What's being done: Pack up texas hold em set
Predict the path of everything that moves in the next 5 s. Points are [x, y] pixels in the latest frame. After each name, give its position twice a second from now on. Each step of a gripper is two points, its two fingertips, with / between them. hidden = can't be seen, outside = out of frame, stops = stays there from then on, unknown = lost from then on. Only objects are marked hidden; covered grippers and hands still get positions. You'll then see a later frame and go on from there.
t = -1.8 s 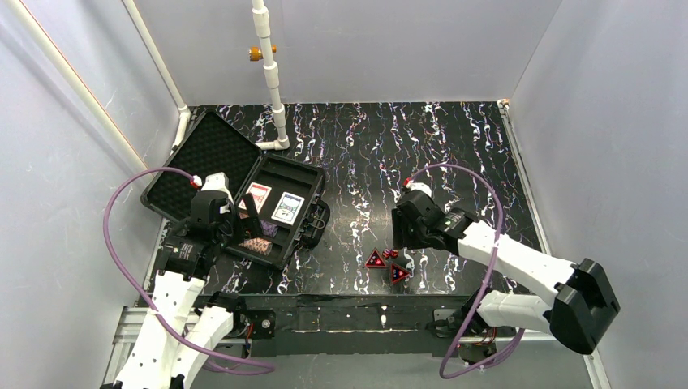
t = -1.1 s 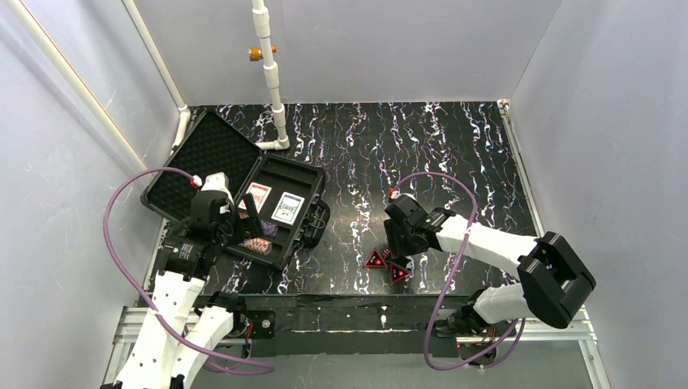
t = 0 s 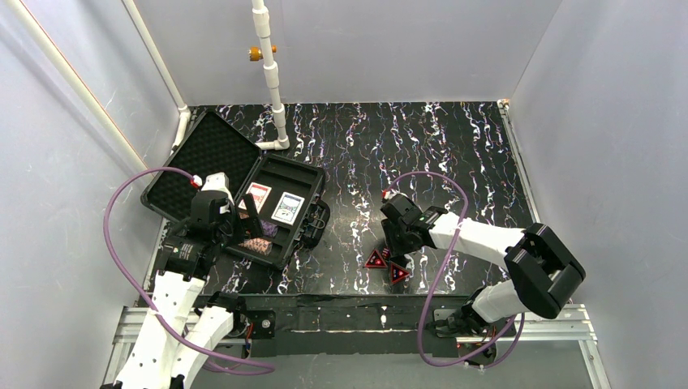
robot's left gripper: [227, 228]/[260, 223] [227, 228]/[260, 222] [227, 228]/[260, 222] [227, 228]/[260, 222] [225, 228]/[257, 222] [223, 228]/[256, 222] [222, 228]/[255, 222] [213, 229]/[246, 221] [208, 230]/[241, 221] stops
robot's right gripper: [391, 253]/[402, 250] [390, 252]/[401, 249] [392, 251]/[398, 249] [393, 244]/[400, 242] [387, 226]/[393, 224] [365, 206]/[371, 204] [330, 208]/[336, 206] [297, 223]/[302, 220] [280, 237]/[285, 234] [271, 240]/[286, 231] [286, 232]/[306, 218]

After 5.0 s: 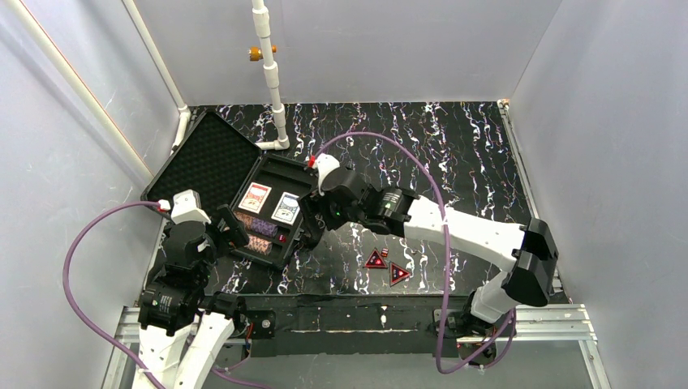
robot's left gripper: [207, 231]/[241, 221] [208, 231]/[242, 221] [224, 227]/[257, 222] [256, 221]/[284, 221] [294, 216]/[320, 224] [328, 225]/[354, 241] [345, 241]/[369, 260] [355, 250]/[379, 269] [360, 251]/[386, 268] stops
robot's right gripper: [304, 226]/[330, 209] [332, 230]/[360, 213] [360, 235]/[390, 222] [371, 238]/[402, 228] [383, 232]/[416, 227] [404, 217]/[437, 218] stops

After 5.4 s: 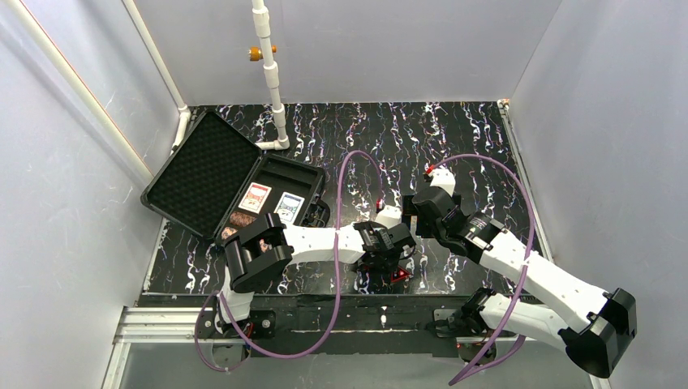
red and black triangular marker: hidden hidden hidden hidden [286, 224] [275, 210] [265, 197] [258, 193] stops
robot's left gripper: [367, 254]/[388, 261] [368, 255]/[385, 260] [358, 261]/[374, 268] [338, 247]/[356, 255] [291, 217]/[310, 219] [265, 203]/[283, 202] [261, 187]/[278, 189] [255, 184]/[270, 189] [257, 193]/[271, 199] [250, 190]/[268, 199] [242, 183]/[269, 193]

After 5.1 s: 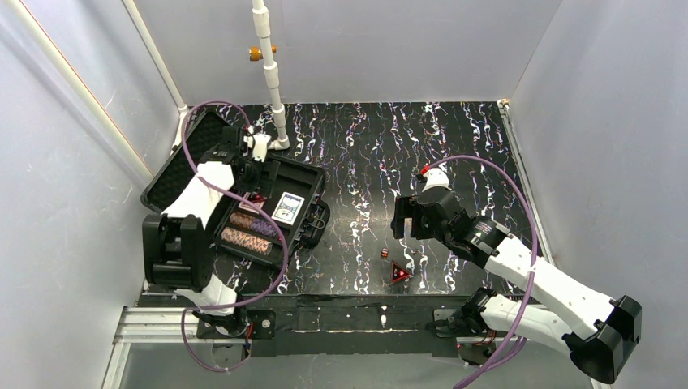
robot's left gripper: [243, 184]/[270, 194] [231, 174]/[263, 173] [239, 220]/[268, 216] [240, 223]/[269, 218] [239, 223]/[269, 218] [239, 223]/[268, 218] [239, 223]/[268, 219] [239, 223]/[268, 219] [234, 223]/[265, 218] [229, 223]/[260, 218] [227, 224]/[259, 219]
robot's right gripper: [392, 223]/[423, 221] [392, 226]/[423, 223] [387, 230]/[418, 230] [381, 237]/[407, 241] [376, 243]/[396, 247] [378, 248]/[391, 250] [381, 248]/[387, 249] [367, 235]/[373, 236] [316, 231]/[322, 230] [280, 243]/[286, 242] [271, 245]/[277, 244]

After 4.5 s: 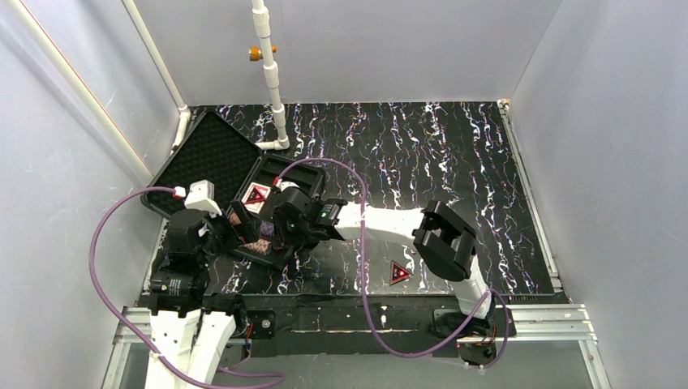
robot's right gripper: [274, 245]/[280, 243] [271, 250]/[277, 248] [263, 252]/[280, 246] [264, 247]/[291, 235] [292, 244]/[321, 231] [346, 243]/[377, 234] [379, 254]/[412, 253] [390, 268]/[422, 267] [385, 266]/[417, 266] stops

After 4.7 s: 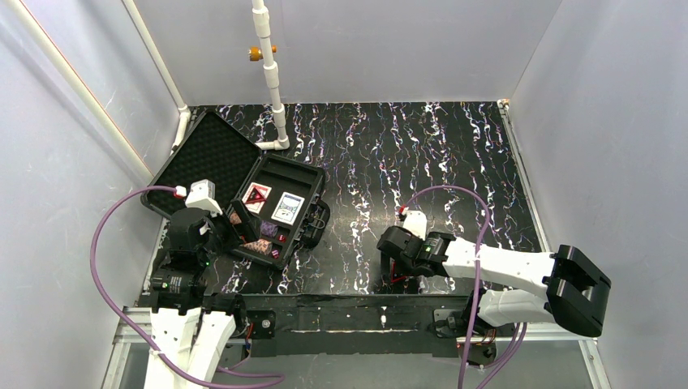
red and black triangular marker: [399, 274] [399, 274] [399, 274] [399, 274] [399, 274] [399, 274] [397, 272] [380, 255] [362, 237] [341, 221] [321, 218]
robot's right gripper: [387, 266]/[418, 267] [385, 270]/[416, 271] [384, 274]/[415, 274] [386, 274]/[416, 274] [386, 273]/[415, 274] [391, 273]/[414, 273] [388, 270]/[410, 270] [380, 257]/[401, 257] [359, 237]/[380, 234] [329, 222]/[350, 213] [305, 215]/[324, 204]

